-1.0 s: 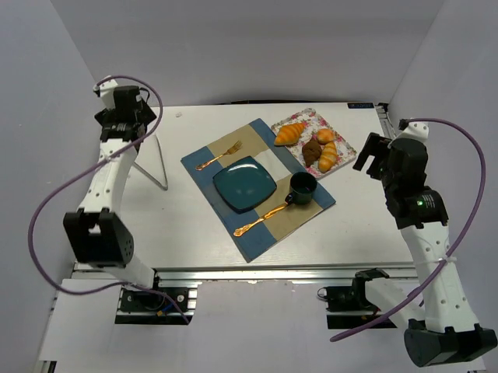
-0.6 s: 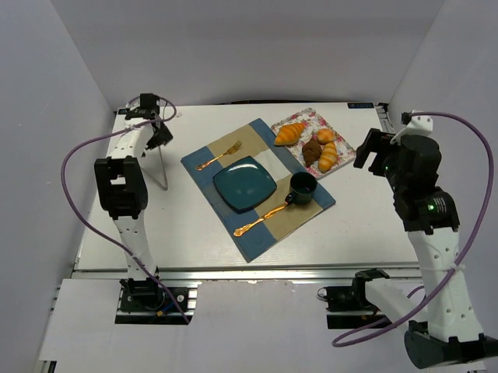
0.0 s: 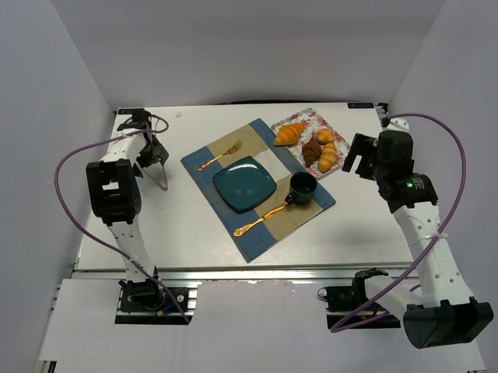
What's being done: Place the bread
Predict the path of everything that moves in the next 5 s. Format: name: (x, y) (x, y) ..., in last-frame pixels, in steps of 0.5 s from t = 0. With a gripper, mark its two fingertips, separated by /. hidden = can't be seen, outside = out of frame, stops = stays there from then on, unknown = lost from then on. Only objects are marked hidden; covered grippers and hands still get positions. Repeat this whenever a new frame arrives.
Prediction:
metal tongs: (151, 164) (151, 164) (152, 164) (142, 137) (192, 119) (252, 121) (271, 132) (269, 140) (268, 141) (271, 144) (274, 146)
large golden croissant: (289, 134) (289, 134) (289, 134) (289, 134) (289, 134) (289, 134) (288, 132) (284, 127) (282, 125) (286, 129) (291, 134)
robot's left gripper: (142, 176)/(160, 165) (144, 175)/(163, 162) (148, 179)/(165, 169) (147, 170)/(158, 164) (167, 128)/(177, 122) (256, 136)/(267, 135) (263, 144)/(274, 144) (258, 154)/(268, 154) (261, 156)/(266, 157) (266, 161)/(270, 162) (265, 160)/(273, 161)
robot's right gripper: (347, 159)/(374, 166) (343, 161)/(371, 168) (342, 163)/(369, 169) (341, 164)/(367, 170) (339, 159)/(365, 165) (345, 159)/(372, 165) (346, 166)/(373, 172) (345, 170)/(373, 176) stops

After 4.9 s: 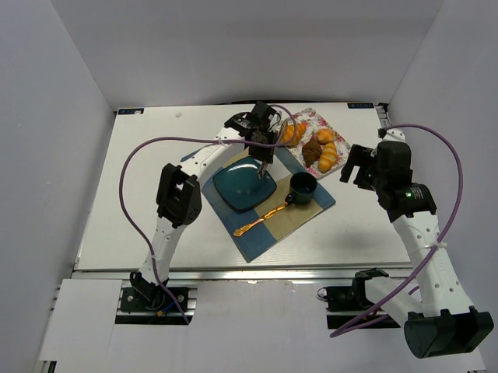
metal tongs: (275, 147) (272, 143) (273, 142) (273, 142) (272, 142) (265, 138) (231, 164) (224, 185) (222, 186) (193, 163) (152, 153)
large golden croissant: (291, 134) (290, 134) (290, 134) (291, 134) (290, 135) (286, 132) (252, 150) (243, 176) (239, 179) stops
robot's left gripper: (267, 161)/(272, 162) (261, 156)/(271, 158) (258, 153)/(271, 155) (263, 155)/(272, 156) (264, 154)/(270, 155) (260, 147)/(266, 147) (224, 172)/(231, 172) (214, 200)/(221, 200) (206, 201)/(218, 201) (193, 182)/(205, 181) (131, 165)/(140, 159)
robot's right gripper: (343, 170)/(370, 176) (343, 170)/(370, 176) (342, 171)/(369, 177) (341, 169)/(368, 175) (341, 170)/(368, 175) (339, 170)/(366, 176) (336, 168)/(362, 173) (335, 167)/(361, 173) (335, 167)/(361, 173) (332, 168)/(357, 173) (329, 165)/(354, 170)

